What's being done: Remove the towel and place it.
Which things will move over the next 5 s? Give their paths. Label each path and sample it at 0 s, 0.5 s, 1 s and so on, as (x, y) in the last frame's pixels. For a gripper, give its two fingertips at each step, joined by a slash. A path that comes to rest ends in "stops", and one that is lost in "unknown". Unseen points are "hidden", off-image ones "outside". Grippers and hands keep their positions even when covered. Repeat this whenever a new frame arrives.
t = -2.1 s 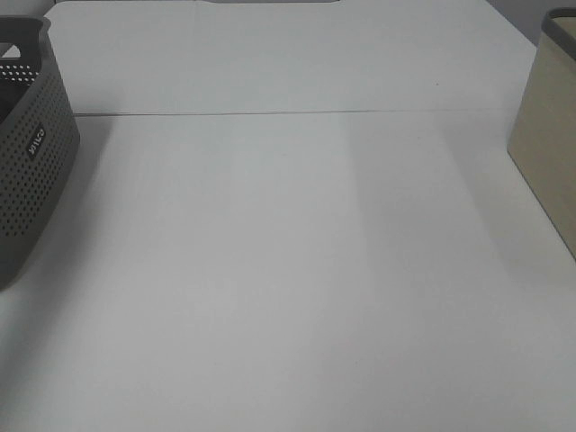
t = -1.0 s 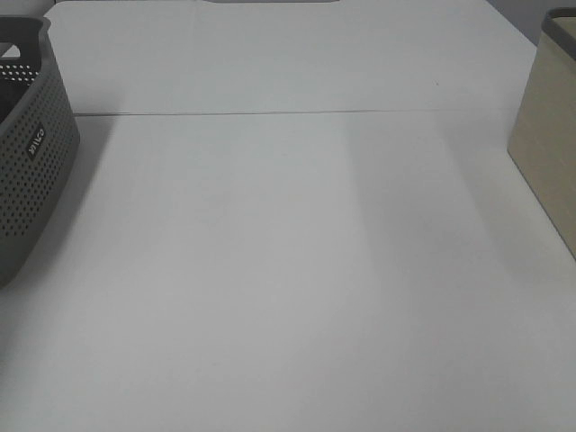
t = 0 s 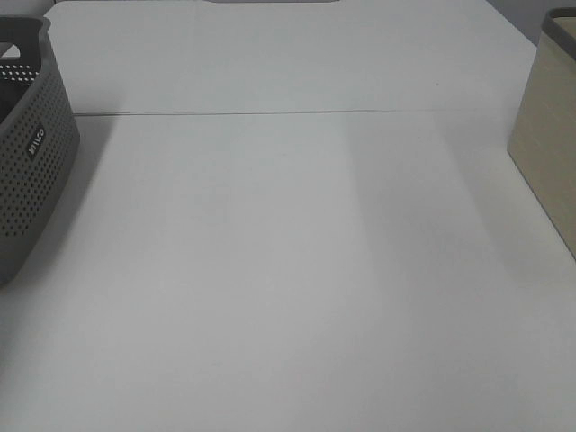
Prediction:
dark grey towel: (8, 96) (8, 96) (8, 96) (8, 96) (7, 95) (40, 91) (73, 86) (124, 92) (152, 91) (167, 90) (166, 90)
right gripper: outside outside outside outside outside outside outside (418, 90)/(464, 54) (316, 108)/(361, 70) (259, 125)/(297, 91) (253, 141)/(277, 118)

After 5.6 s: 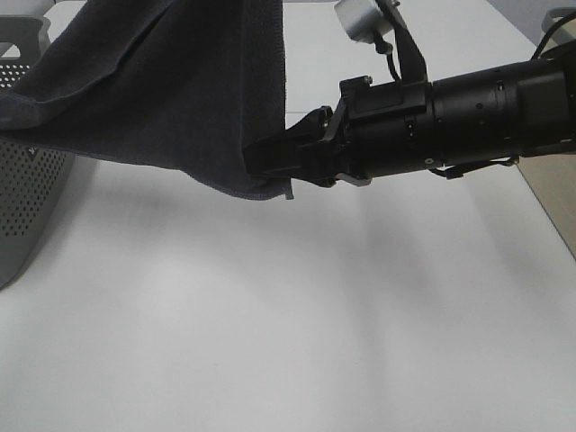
dark grey towel: (166, 91) (181, 82) (239, 72) (307, 96) (247, 95) (307, 79) (245, 72) (256, 73) (265, 71) (278, 69) (273, 70)
right gripper: (246, 160)/(253, 151) (277, 113)/(281, 106) (324, 45)/(328, 38) outside outside outside outside outside outside outside outside

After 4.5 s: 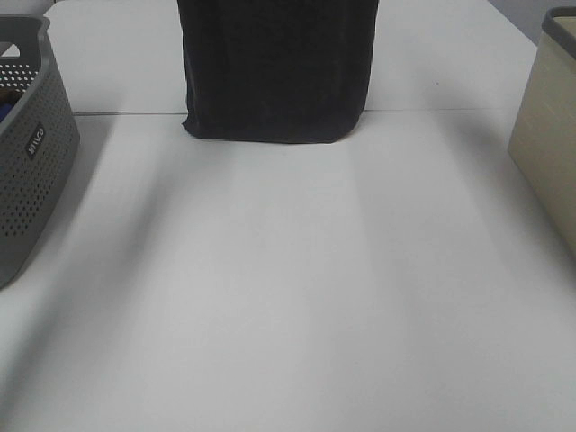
dark grey towel: (278, 68) (272, 70) (286, 71) (274, 77) (262, 85) (252, 103) (273, 149) (287, 240) (287, 296) (285, 310) (285, 311)
left gripper: outside outside outside outside outside outside (9, 135)/(13, 130) (21, 282)/(26, 276) outside outside outside
right gripper: outside outside outside outside outside outside (529, 65)/(536, 72) (521, 198)/(529, 206) outside outside outside

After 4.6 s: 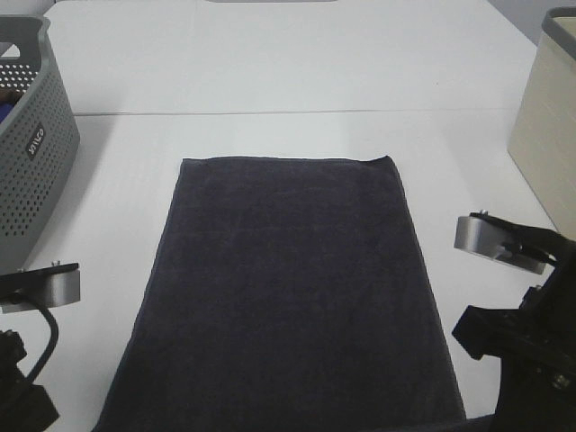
left gripper: outside outside outside outside outside outside outside (120, 153)/(175, 156) (122, 168)/(182, 171) (148, 180)/(199, 174) (158, 178)/(206, 172)
right gripper: outside outside outside outside outside outside outside (410, 112)/(466, 118) (392, 131)/(445, 139) (385, 157)/(431, 167) (389, 171)/(431, 183)

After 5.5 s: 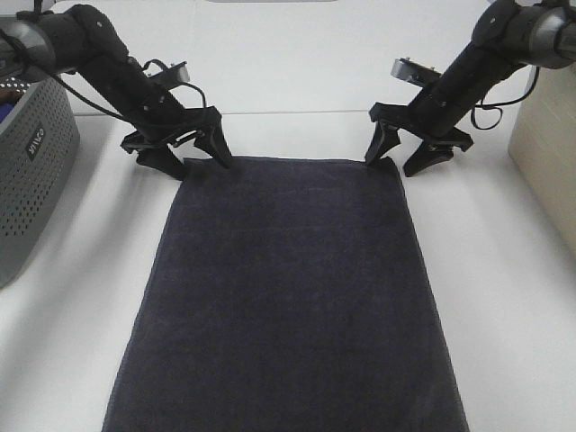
dark grey towel: (285, 311) (287, 307) (289, 303) (289, 296) (285, 281) (284, 271) (283, 271) (283, 275) (282, 280) stops
left gripper: (182, 177)/(228, 166) (192, 170)/(223, 162) (203, 162)/(218, 158) (213, 144)/(218, 141) (224, 103)/(229, 99) (226, 86)/(231, 82) (227, 89)/(231, 85) (228, 98)/(232, 94) (227, 103)/(233, 98) (220, 96)/(229, 85) (213, 87)/(226, 74)
right gripper: (369, 164)/(408, 175) (370, 156)/(396, 164) (372, 148)/(385, 153) (368, 128)/(373, 131) (356, 87)/(361, 91) (351, 64)/(356, 68) (348, 67)/(353, 72) (346, 80)/(350, 85) (344, 87)/(349, 93) (347, 70)/(353, 84) (351, 52)/(356, 72)

